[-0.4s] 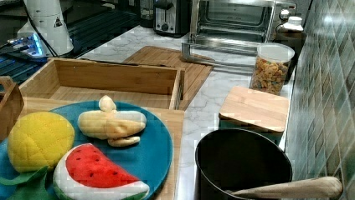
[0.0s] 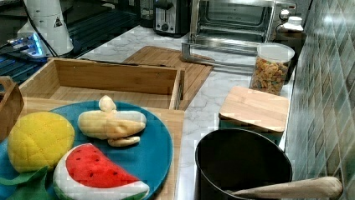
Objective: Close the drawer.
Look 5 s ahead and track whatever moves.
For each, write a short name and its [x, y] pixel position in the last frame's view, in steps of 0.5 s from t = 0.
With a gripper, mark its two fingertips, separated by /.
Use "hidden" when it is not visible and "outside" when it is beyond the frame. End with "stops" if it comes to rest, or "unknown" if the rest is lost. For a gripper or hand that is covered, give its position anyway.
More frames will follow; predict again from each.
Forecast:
wooden drawer with black handle: [104, 90] [104, 90] [104, 90] [104, 90] [104, 90] [104, 90] [103, 93] [99, 99] [96, 106] [86, 124] [78, 139]
black robot gripper: outside outside outside outside outside outside [133, 69]/[135, 67] [131, 75]/[133, 73] [129, 81]/[131, 78] [121, 94]/[123, 91] [112, 106]/[115, 102]

